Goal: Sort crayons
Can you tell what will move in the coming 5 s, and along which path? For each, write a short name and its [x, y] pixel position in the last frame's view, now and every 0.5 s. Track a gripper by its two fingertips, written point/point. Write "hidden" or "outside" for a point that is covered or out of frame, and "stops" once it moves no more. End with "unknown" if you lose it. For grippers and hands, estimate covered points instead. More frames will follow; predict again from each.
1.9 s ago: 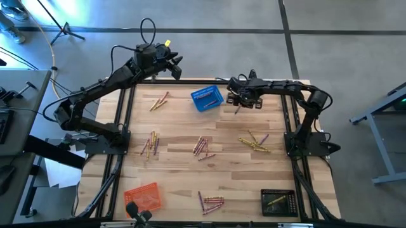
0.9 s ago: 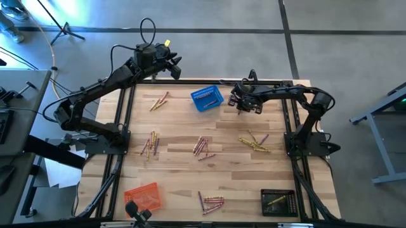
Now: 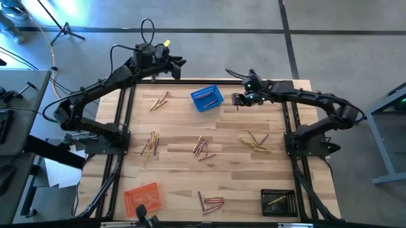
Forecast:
purple crayon: [237, 103] [233, 92] [230, 99] [227, 101] [225, 100] [224, 100] [223, 101] [222, 101] [222, 102] [220, 100] [201, 120]
robot's left gripper: [183, 59]/[186, 62] [198, 68]/[200, 71] [210, 90]/[212, 93] [220, 97]/[222, 99] [219, 93]/[222, 96] [220, 93]/[223, 96] [221, 94]/[224, 97] [223, 97]/[224, 98] [223, 98]/[223, 98] [223, 97]/[223, 97] [198, 118]/[198, 118]
robot's right gripper: [236, 102]/[236, 102] [233, 93]/[233, 93] [230, 101]/[230, 101] [227, 102]/[228, 102] [225, 99]/[225, 98] [223, 100]/[224, 100] [222, 101]/[222, 101] [222, 102]/[222, 101] [222, 102]/[222, 101] [222, 104]/[224, 101] [229, 110]/[231, 107]

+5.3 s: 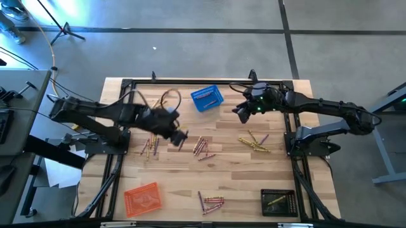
purple crayon: [183, 141] [180, 151] [160, 188] [145, 205] [142, 204] [143, 200] stops
robot's left gripper: [186, 137]/[186, 137] [182, 148]/[182, 148] [165, 183]/[165, 183] [144, 200]/[144, 200] [143, 198]/[146, 200] [150, 177]/[152, 180] [164, 133]/[166, 135] [181, 112]/[183, 115] [178, 100]/[179, 102] [175, 95]/[177, 98] [175, 96]/[177, 98]
robot's right gripper: [233, 110]/[237, 107] [246, 120]/[249, 117] [247, 124]/[251, 121] [245, 120]/[249, 117] [245, 120]/[249, 117] [246, 118]/[250, 115] [261, 114]/[266, 111] [261, 127]/[267, 125] [262, 137]/[267, 138] [263, 137]/[269, 139] [263, 139]/[268, 142]

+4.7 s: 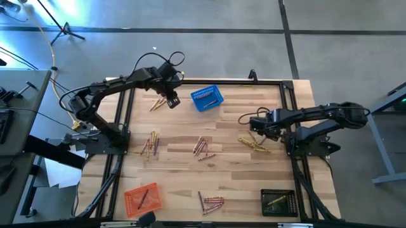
purple crayon: [263, 140] [263, 139] [262, 138] hidden [241, 90] [229, 89] [222, 87] [221, 87] [220, 88] [212, 96] [179, 139]
robot's left gripper: [175, 95]/[177, 98] [175, 96]/[177, 98] [176, 96]/[177, 98] [197, 89]/[199, 91] [215, 79]/[216, 82] [218, 77]/[220, 82] [220, 80]/[221, 85] [220, 81]/[221, 85] [220, 82]/[221, 85] [219, 85]/[219, 85] [177, 142]/[177, 142]
robot's right gripper: [264, 135]/[269, 137] [264, 139]/[268, 141] [264, 139]/[265, 139] [254, 118]/[254, 118] [245, 88]/[246, 88] [226, 87]/[226, 87] [222, 86]/[222, 86] [219, 88]/[219, 87] [217, 89]/[218, 89] [223, 93]/[225, 90] [241, 93]/[244, 90]

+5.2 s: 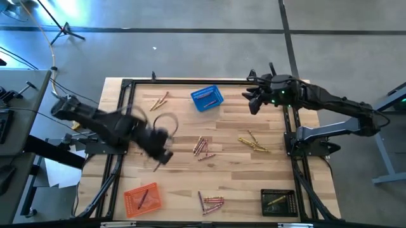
purple crayon: [160, 163] [147, 198] [148, 197] stops
yellow crayon: [252, 137] [252, 137] [252, 137] [252, 137] [252, 137] [253, 137] [253, 137] [252, 135] [247, 130] [232, 105] [218, 85]
yellow crayon: [249, 142] [249, 142] [249, 142] [249, 142] [249, 142] [249, 142] [249, 142] [246, 143] [241, 145] [237, 146] [235, 147]
yellow crayon: [246, 142] [246, 142] [246, 142] [246, 142] [246, 142] [246, 142] [246, 142] [243, 144] [236, 149] [229, 154] [224, 157]
robot's left gripper: [165, 160]/[165, 160] [151, 187]/[152, 187] [144, 190]/[148, 191] [152, 163]/[156, 165] [158, 114]/[162, 116] [165, 103]/[168, 105] [169, 95]/[172, 98] [169, 91]/[172, 94] [168, 89]/[171, 91] [187, 91]/[189, 94] [212, 81]/[213, 84]
robot's right gripper: [243, 93]/[247, 90] [249, 91]/[252, 88] [250, 92]/[254, 89] [255, 100]/[259, 97] [258, 122]/[263, 120] [251, 133]/[255, 132] [252, 138]/[257, 137] [253, 139]/[256, 138] [250, 134]/[250, 134] [232, 107]/[233, 107] [219, 88]/[219, 88]

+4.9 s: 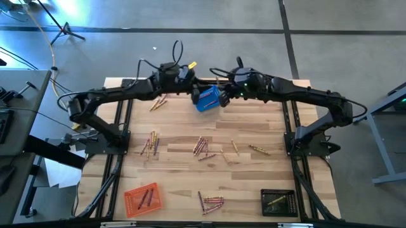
yellow crayon: [218, 85] [217, 85] [209, 87] [233, 116] [257, 144] [271, 189] hidden hidden hidden [268, 205] [268, 205]
robot's right gripper: [219, 87]/[220, 87] [218, 89]/[218, 88] [211, 92]/[211, 91] [227, 106]/[228, 105] [260, 146]/[261, 146] [270, 189]/[271, 188] [278, 196]/[278, 196] [274, 204]/[275, 204] [271, 205]/[273, 204] [271, 205]/[276, 204] [252, 154]/[256, 154]

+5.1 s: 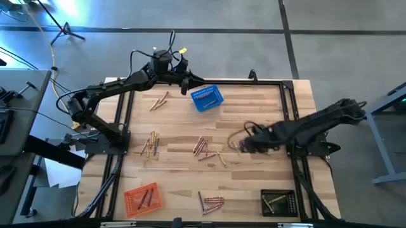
yellow crayon: [235, 147] [235, 147] [235, 147] [235, 148] [239, 163] [261, 196] hidden hidden hidden [273, 204] [273, 204]
robot's right gripper: [249, 149]/[253, 149] [236, 144]/[239, 143] [236, 147]/[239, 146] [238, 149]/[239, 148] [236, 165]/[237, 165] [273, 205]/[274, 205] [281, 197]/[281, 197] [277, 202]/[279, 201] [265, 204]/[269, 203] [239, 168]/[242, 167] [224, 155]/[227, 154]

